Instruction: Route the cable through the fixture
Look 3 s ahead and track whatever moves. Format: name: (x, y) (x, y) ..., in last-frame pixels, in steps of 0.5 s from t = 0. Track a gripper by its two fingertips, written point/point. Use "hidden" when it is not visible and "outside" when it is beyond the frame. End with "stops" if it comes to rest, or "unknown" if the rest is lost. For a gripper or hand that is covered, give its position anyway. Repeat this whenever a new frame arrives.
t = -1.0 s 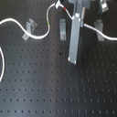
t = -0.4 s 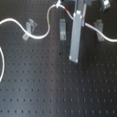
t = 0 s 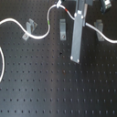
white cable: (49, 24) (50, 25) (52, 25) (52, 25) (52, 25) (51, 25) (50, 25)
robot gripper: (84, 26)/(84, 23) (92, 22)/(92, 20) (100, 18)/(99, 16) (101, 20)/(100, 17) (99, 23)/(98, 20) (94, 25)/(94, 22) (90, 29)/(89, 26)

